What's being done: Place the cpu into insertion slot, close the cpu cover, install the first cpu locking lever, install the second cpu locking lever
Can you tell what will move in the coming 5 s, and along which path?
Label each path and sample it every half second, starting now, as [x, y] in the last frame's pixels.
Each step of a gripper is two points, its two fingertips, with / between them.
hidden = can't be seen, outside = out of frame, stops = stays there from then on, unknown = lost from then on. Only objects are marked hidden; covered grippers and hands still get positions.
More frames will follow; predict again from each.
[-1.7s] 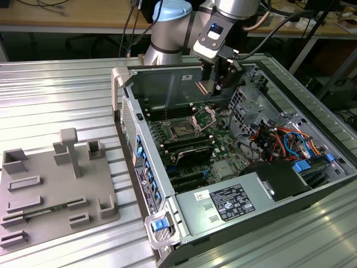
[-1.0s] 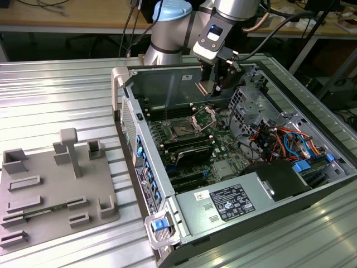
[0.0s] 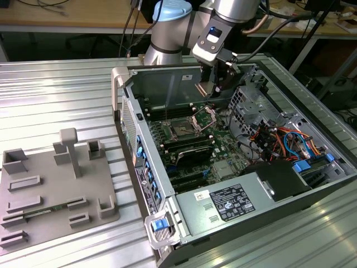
square CPU chip: [205, 88] [205, 89] [205, 90] [204, 90] [204, 91] [204, 91] [204, 92] [204, 92] [203, 93] [202, 96] [200, 98]
gripper: [215, 94]/[205, 82] [215, 95]/[205, 82] [214, 95]/[205, 83] [214, 96]/[204, 84] [213, 96]/[204, 84] [213, 97]/[204, 84] [213, 97]/[203, 85] [213, 97]/[203, 85] [213, 98]/[203, 85] [211, 101]/[201, 89] [209, 104]/[200, 91]

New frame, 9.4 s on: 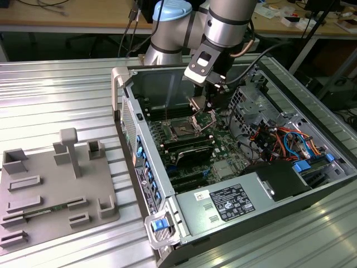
square CPU chip: [198, 102] [198, 103] [197, 103] [197, 104] [196, 105] [194, 108] [192, 110] [190, 113] stops
gripper: [208, 108]/[199, 96] [207, 108]/[198, 96] [207, 108]/[198, 96] [207, 109]/[198, 96] [205, 110]/[196, 98] [203, 112]/[195, 100] [200, 116]/[194, 104] [198, 117]/[192, 105] stops

